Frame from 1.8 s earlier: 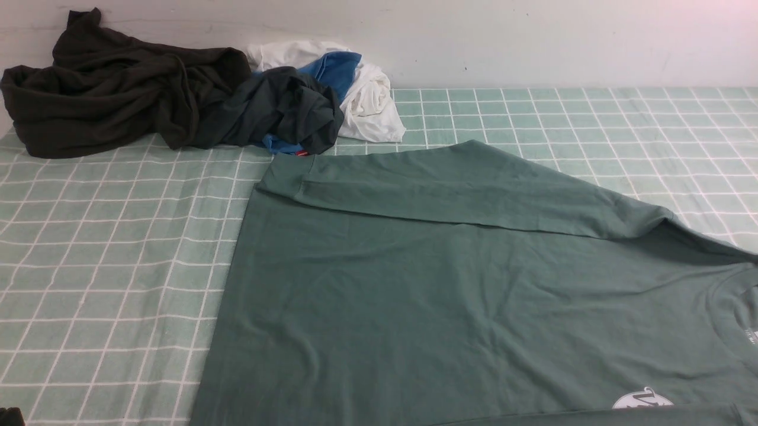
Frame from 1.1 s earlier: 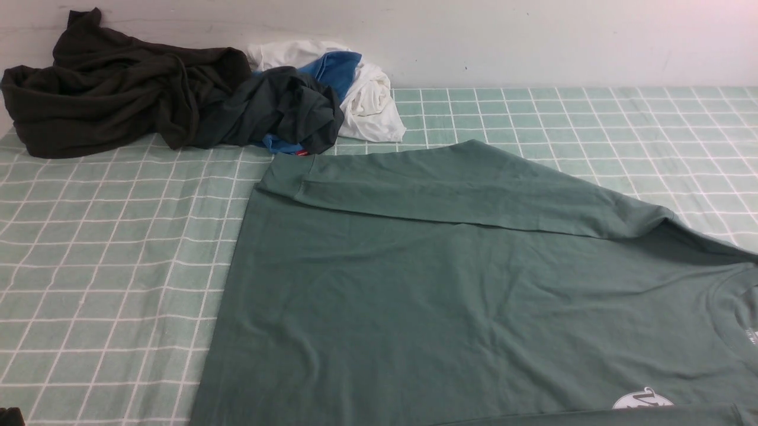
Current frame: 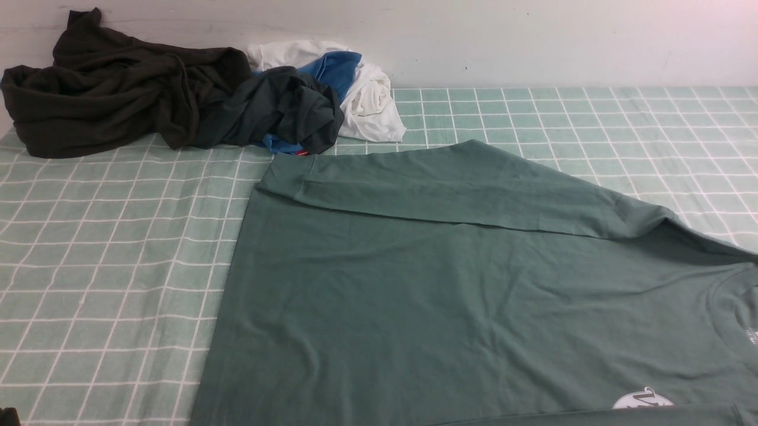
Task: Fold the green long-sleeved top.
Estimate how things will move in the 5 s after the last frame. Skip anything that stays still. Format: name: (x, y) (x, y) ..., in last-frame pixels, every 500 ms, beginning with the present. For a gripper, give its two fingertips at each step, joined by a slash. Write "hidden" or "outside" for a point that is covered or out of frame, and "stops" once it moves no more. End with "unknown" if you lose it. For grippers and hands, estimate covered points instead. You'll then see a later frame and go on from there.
robot's left gripper: (4, 425)/(4, 425) (31, 420)/(31, 420) (61, 409)/(61, 409) (31, 359)/(31, 359) (64, 393)/(66, 394) outside outside (260, 331)/(260, 331) (306, 241)/(309, 245) (250, 172)/(280, 186) (258, 168)/(287, 173)
robot's right gripper: outside outside outside outside (688, 370)/(688, 370) (672, 418)/(672, 418) (670, 408)/(670, 408) (702, 382)/(702, 382) (745, 356)/(745, 356) (735, 306)/(735, 306) (695, 308)/(695, 308)

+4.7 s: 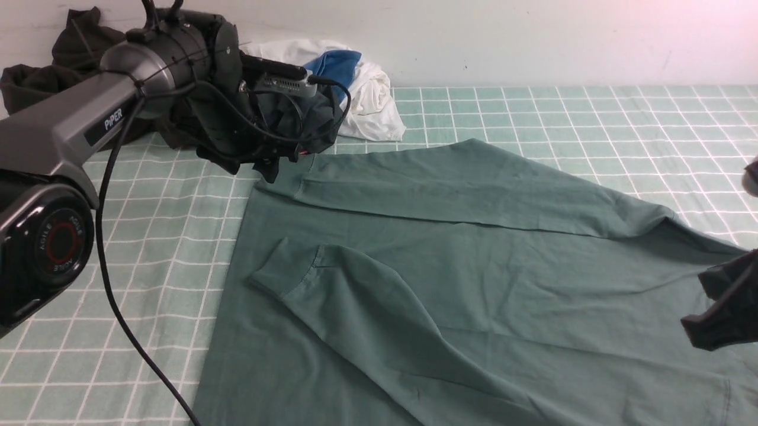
green long-sleeved top: (475, 302) (475, 302) (475, 301) (472, 310) (468, 317) stops
robot's left gripper: (242, 167)/(272, 175) (264, 168)/(291, 173) (285, 156)/(287, 157) (280, 123)/(282, 124) (227, 372)/(233, 374) outside outside outside outside outside outside
robot's right gripper: (718, 283)/(718, 283) (694, 312)/(694, 312) (694, 312)/(694, 312) outside outside (732, 419)/(754, 394) outside/(744, 399) outside/(742, 402) outside/(742, 401) outside outside

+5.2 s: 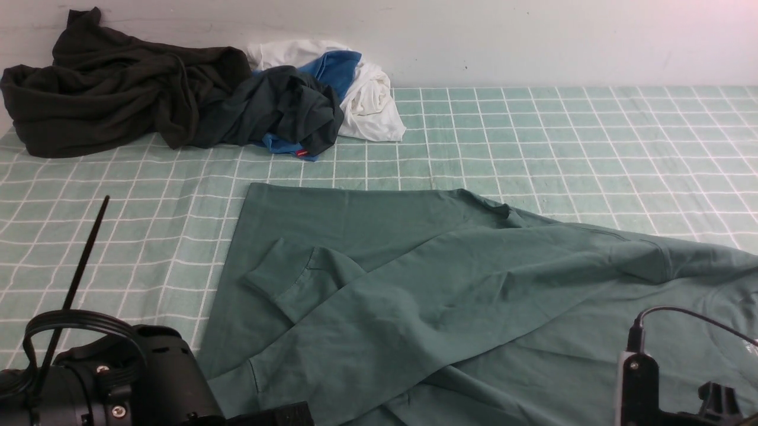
green long-sleeved top: (463, 319) (463, 319) (463, 319) (462, 317) (455, 307) (451, 294) (457, 275) (462, 256) (462, 256) (462, 256) (472, 250)
robot's left gripper: outside outside outside outside outside (205, 252)/(207, 253) (247, 153)/(248, 155) (218, 150)/(246, 166) (264, 196)/(266, 197) (258, 263)/(258, 263) (248, 230)/(248, 230)
robot's right gripper: outside outside outside outside outside (648, 283)/(648, 282) (588, 176)/(589, 174) (620, 148)/(651, 136) (739, 229)/outside (741, 298)/outside outside

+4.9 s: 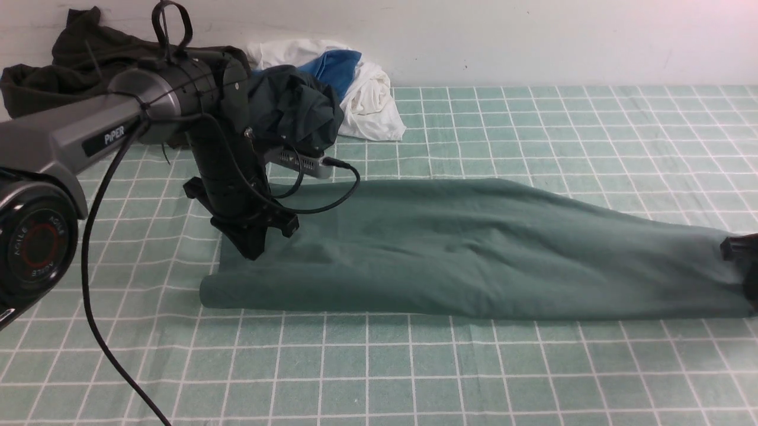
green long-sleeved top: (462, 256) (512, 230) (429, 240) (414, 253) stops
robot's left gripper: (253, 254)/(253, 254) (184, 120)/(184, 120) (46, 225)/(46, 225) outside outside outside stops
robot's right gripper: (753, 296)/outside outside (393, 128)/(396, 126) (316, 208)/(348, 183) (332, 302)/(361, 277) (417, 182)/(446, 162) (735, 237)/(736, 237) outside (739, 335)/(739, 335) outside outside

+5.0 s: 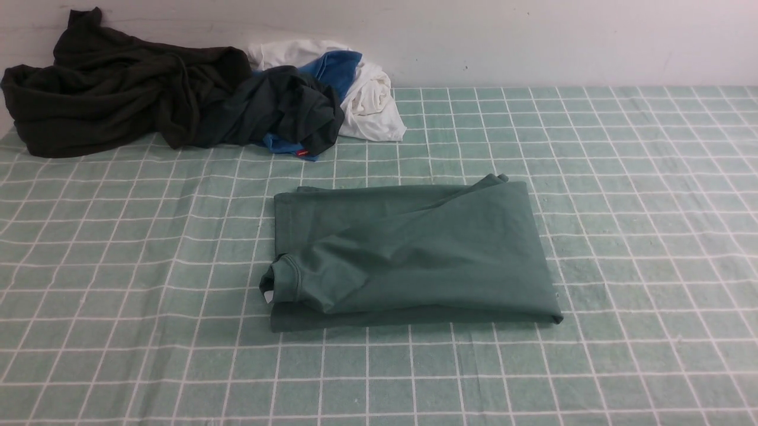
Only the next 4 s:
robot's left gripper: outside outside outside outside outside (1, 425)/(1, 425) stops

